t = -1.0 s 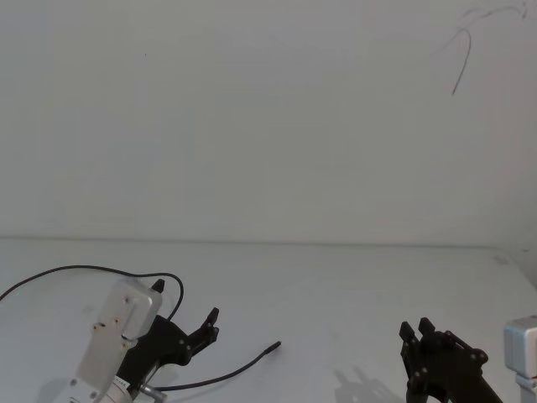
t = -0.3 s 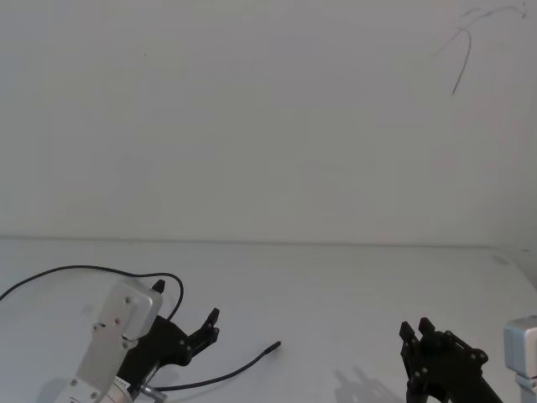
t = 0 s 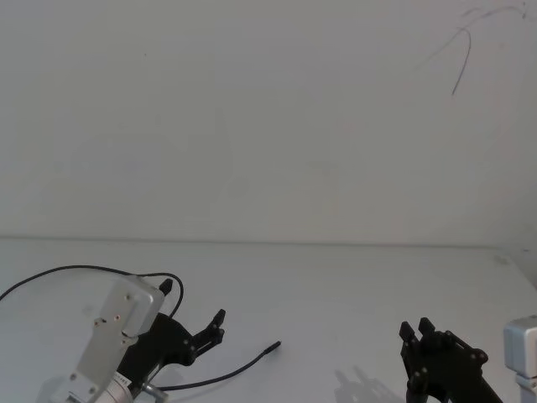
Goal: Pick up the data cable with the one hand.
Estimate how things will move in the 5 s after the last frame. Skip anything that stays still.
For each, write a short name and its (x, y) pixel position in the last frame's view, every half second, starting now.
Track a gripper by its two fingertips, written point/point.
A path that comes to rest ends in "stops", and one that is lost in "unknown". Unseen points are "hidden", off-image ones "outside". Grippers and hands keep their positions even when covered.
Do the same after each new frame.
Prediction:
robot's left gripper: (172, 280)/(223, 311) (195, 289)/(239, 328) (215, 326)/(250, 372) (213, 351)/(245, 398) (217, 342)/(251, 388) (220, 340)/(255, 385) (220, 342)/(254, 386) (227, 348)/(258, 389) (236, 358)/(253, 381) (241, 368)/(244, 373) (242, 369)/(244, 372)

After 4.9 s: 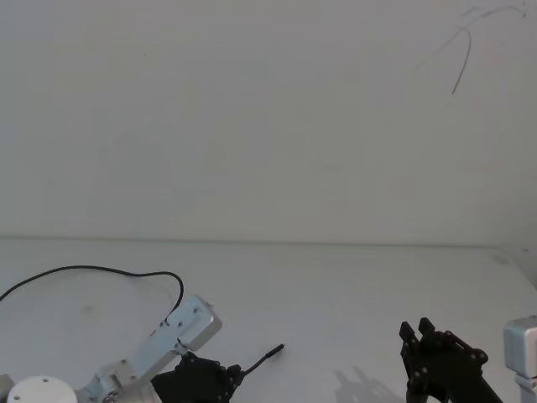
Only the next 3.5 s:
black data cable: (145, 322) (150, 322) (156, 328) (156, 332) stops
robot's left gripper: (241, 370)/(243, 373) (244, 364)/(246, 367) (230, 370)/(232, 373) (222, 378)/(223, 382) (219, 380)/(220, 384) stops
robot's right gripper: (403, 325)/(418, 322) (403, 325)/(418, 322) (403, 325)/(418, 322) (394, 312)/(408, 309) (360, 277)/(374, 275) (339, 258)/(352, 256) (334, 251)/(345, 250) (333, 249)/(344, 249)

